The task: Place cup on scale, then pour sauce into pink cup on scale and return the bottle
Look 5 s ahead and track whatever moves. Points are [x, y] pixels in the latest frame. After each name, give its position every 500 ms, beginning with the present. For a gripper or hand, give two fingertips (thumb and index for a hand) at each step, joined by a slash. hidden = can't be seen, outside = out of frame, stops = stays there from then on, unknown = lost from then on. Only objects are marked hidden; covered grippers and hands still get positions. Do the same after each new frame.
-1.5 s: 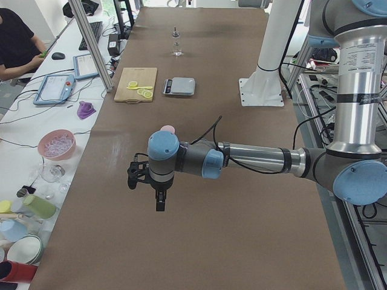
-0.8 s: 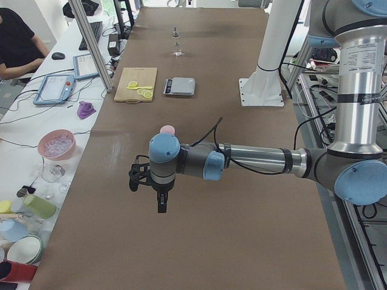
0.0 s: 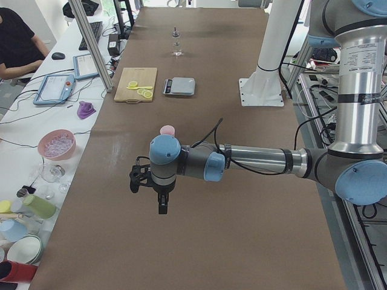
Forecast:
robot's left gripper: [163, 210]/[164, 188] [163, 210]/[164, 188] [163, 210]/[164, 188] [163, 210]/[164, 188] [163, 210]/[164, 188] [160, 208]/[162, 186] [157, 206]/[159, 185] [155, 204]/[158, 182] [155, 180]/[157, 160] [163, 144]/[161, 128] [168, 141]/[166, 127]

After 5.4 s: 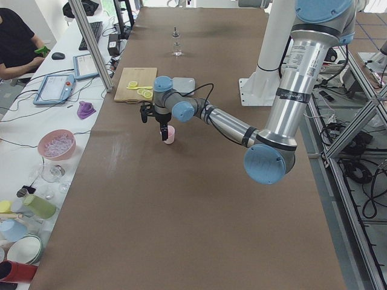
pink cup: [167, 135] [167, 135] [167, 135] [167, 135] [166, 125] [164, 115] [165, 91] [168, 77] [175, 75] [179, 76] [181, 78]
robot's left gripper: [164, 140]/[163, 127] [164, 141]/[163, 129] [167, 143]/[166, 130] [169, 143]/[169, 135] [169, 138]/[169, 137] [165, 119]/[165, 118] [165, 90]/[165, 89] [174, 73]/[173, 73] [180, 78]/[180, 77] [184, 80]/[184, 80] [184, 81]/[183, 79]

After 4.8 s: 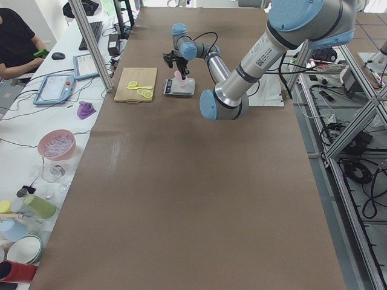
robot's left gripper: [184, 80]/[184, 79] [185, 82]/[181, 76] [187, 82]/[180, 73] [186, 81]/[180, 72] [185, 87]/[179, 77] [185, 91]/[179, 81] [183, 96]/[177, 85] [182, 98]/[177, 88] stops
robot's right gripper: [189, 4]/[190, 1] [189, 4]/[190, 1] [189, 4]/[190, 1] [189, 4]/[190, 0] [190, 2]/outside [193, 5]/[193, 1] [196, 11]/[195, 6] [197, 19]/[196, 14] [199, 26]/[197, 20] [199, 32]/[198, 26] [196, 37]/[194, 32]

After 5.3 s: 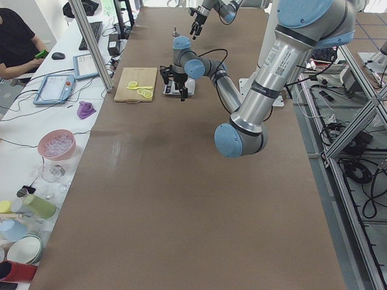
robot's right gripper: [193, 40]/[190, 35] [191, 43]/[187, 38] [189, 43]/[186, 37] [187, 45]/[184, 38] [184, 46]/[182, 40] [183, 48]/[181, 41] [181, 48]/[178, 42] [179, 48]/[176, 42] stops

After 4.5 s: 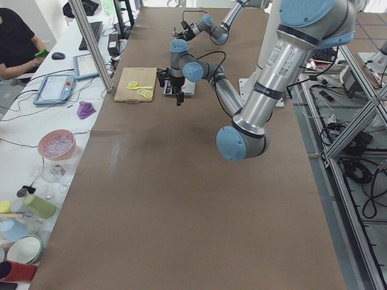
clear glass sauce bottle: [176, 43] [174, 40] [171, 36] [168, 33] [164, 29] [160, 26] [166, 30] [175, 36] [181, 40] [182, 42] [183, 43]
robot's left gripper: [178, 105]/[174, 95] [178, 105]/[174, 95] [178, 105]/[174, 95] [178, 105]/[174, 95] [176, 106]/[172, 95] [175, 107]/[170, 96] [171, 112]/[167, 101] [167, 118]/[163, 107] [167, 123]/[163, 112] stops
robot's right gripper: [176, 49]/[174, 43] [176, 49]/[174, 44] [175, 46]/[172, 42] [167, 38]/[165, 35] [161, 34]/[158, 29] [160, 33]/[158, 26] [167, 37]/[165, 29] [175, 43]/[173, 34] [180, 47]/[178, 38] stops

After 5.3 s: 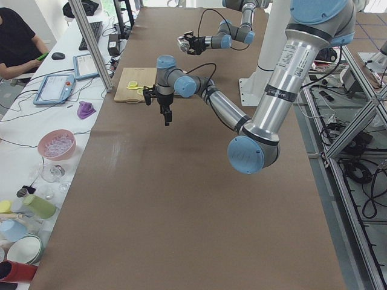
clear glass sauce bottle: [184, 44] [182, 50] [181, 55] [179, 56] [178, 56] [177, 55] [177, 54] [178, 53] [179, 52] [179, 49] [176, 42]
hand on the right: [45, 55]/[48, 54] [45, 55]/[48, 54] [45, 55]/[48, 54] [45, 55]/[48, 54] [45, 55]/[48, 54] [44, 54]/[48, 54] [43, 53]/[47, 54] [41, 54]/[46, 55] [40, 54]/[45, 56] [38, 53]/[43, 57] [35, 51]/[41, 54]
robot's right gripper: [181, 49]/[179, 40] [180, 54]/[178, 45] [179, 57]/[177, 49] [177, 59]/[175, 51] [175, 57]/[174, 49] [174, 55]/[174, 47] [173, 55]/[173, 47] [174, 59]/[174, 50] [176, 61]/[175, 51] [176, 55]/[175, 46] [175, 48]/[174, 41]

